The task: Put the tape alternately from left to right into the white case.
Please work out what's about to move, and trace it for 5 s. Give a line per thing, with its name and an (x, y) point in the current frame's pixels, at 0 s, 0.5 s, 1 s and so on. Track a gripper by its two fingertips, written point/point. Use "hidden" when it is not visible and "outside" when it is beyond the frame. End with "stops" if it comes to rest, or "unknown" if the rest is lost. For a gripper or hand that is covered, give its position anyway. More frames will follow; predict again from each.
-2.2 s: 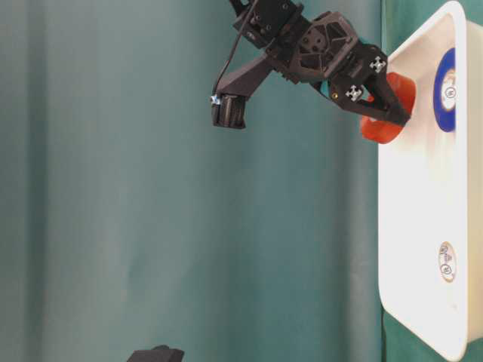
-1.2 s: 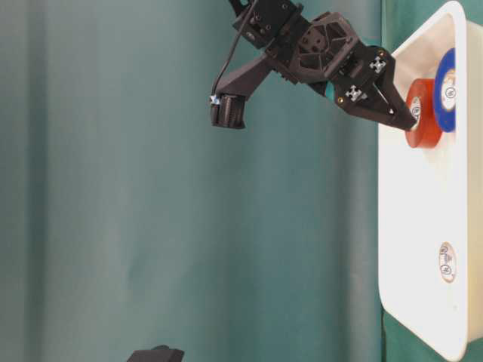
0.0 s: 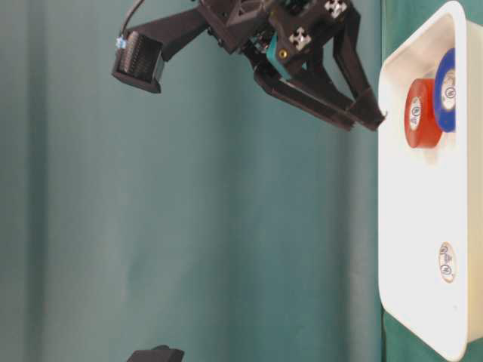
right gripper: (380, 125)/(351, 127) (404, 95)/(369, 112) (423, 73)/(383, 100) stops
left gripper: outside outside outside outside outside outside (481, 326)/(481, 299) (481, 321)/(481, 296) (481, 315)/(474, 293) (481, 309)/(464, 291) (481, 303)/(454, 288)

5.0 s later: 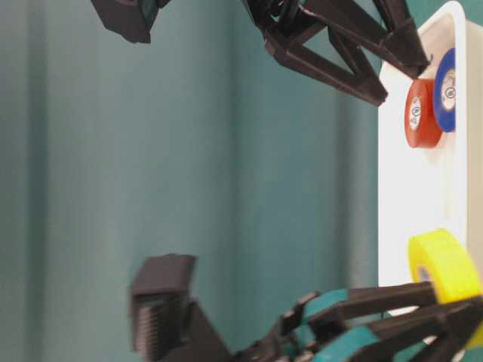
yellow tape roll: (450, 289) (431, 290) (399, 286) (380, 269) (383, 255) (399, 254) (418, 255) (422, 255) stops
left gripper: (481, 303)/(454, 288) (465, 302)/(437, 289) (430, 291)/(408, 283) (406, 269)/(390, 266) (408, 253)/(393, 252) (414, 251)/(392, 249) (421, 252)/(389, 249) (422, 255)/(386, 248) (420, 258)/(383, 247) (442, 288)/(401, 269) (456, 311)/(421, 285)

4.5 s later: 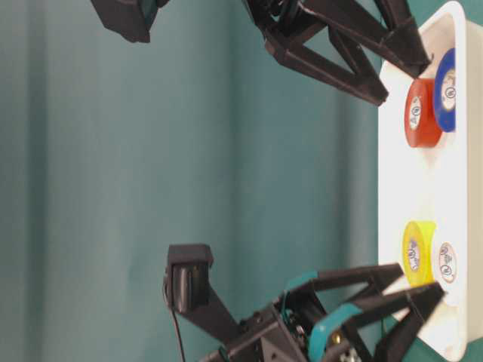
right gripper: (423, 72)/(384, 100) (425, 70)/(385, 99) (426, 69)/(386, 98) (434, 61)/(393, 93) (469, 30)/(422, 67) (481, 4)/(462, 29) (481, 0)/(481, 15) outside outside outside (481, 28)/(481, 33)
left gripper: (442, 288)/(401, 268) (456, 311)/(421, 285) (471, 333)/(441, 301) (481, 351)/(457, 314) stops

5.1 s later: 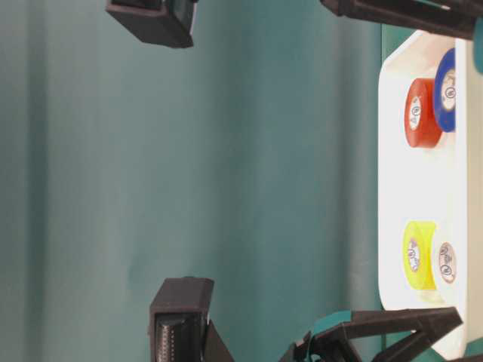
teal tape roll: (481, 44) (436, 90) (392, 137) (377, 165) (381, 178) (395, 179) (407, 179) (421, 179) stops
right gripper: (481, 32)/(481, 35) (431, 84)/(425, 87) (379, 137)/(367, 139) (367, 165)/(356, 165) (374, 177)/(366, 175) (389, 179)/(380, 175) (393, 180)/(383, 176) (390, 181)/(379, 176) (374, 176)/(362, 172) (377, 163)/(354, 163) (429, 127)/(391, 144)

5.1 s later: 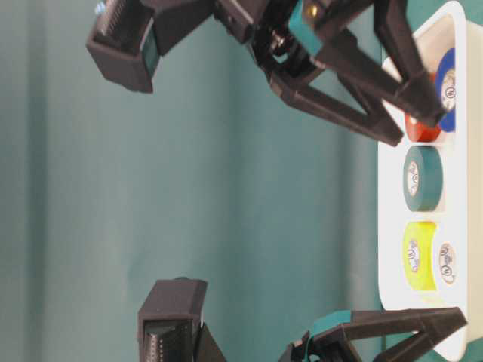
black tape roll: hidden hidden hidden hidden hidden hidden hidden hidden hidden (481, 298) (438, 243)
right gripper: (439, 121)/(398, 141) (461, 98)/(416, 125) (474, 85)/(426, 116) (475, 84)/(427, 115) (478, 82)/(430, 113) (480, 79)/(432, 111) (478, 78)/(430, 110) (469, 77)/(423, 110) (462, 77)/(417, 110) stops
left gripper: (481, 356)/(463, 315) (481, 360)/(476, 325) (481, 360)/(481, 333) (481, 360)/(481, 336) (481, 360)/(481, 337) (481, 360)/(481, 339) (481, 360)/(481, 343) (481, 360)/(481, 351) (481, 360)/(481, 358) (481, 318)/(481, 316) (425, 245)/(415, 244)

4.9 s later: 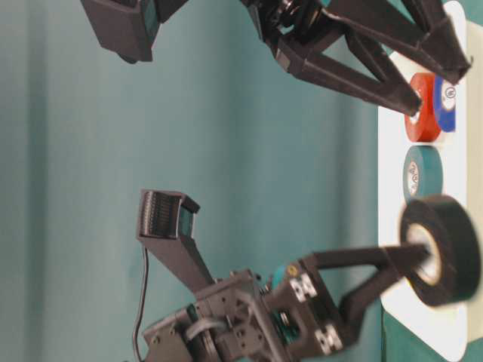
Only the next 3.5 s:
black tape roll: (440, 250) (431, 215) (422, 180) (442, 168) (444, 179) stops
right gripper: (462, 77)/(417, 110) (464, 75)/(419, 109) (466, 74)/(420, 108) (467, 73)/(421, 107) (472, 68)/(426, 102) (472, 68)/(426, 102) (467, 68)/(421, 103) (466, 68)/(420, 103)
left gripper: (426, 252)/(417, 251) (420, 218)/(410, 218) (413, 183)/(404, 184) (414, 167)/(402, 168) (413, 181)/(400, 182) (422, 225)/(392, 220) (464, 282)/(419, 253) (481, 303)/(435, 267)

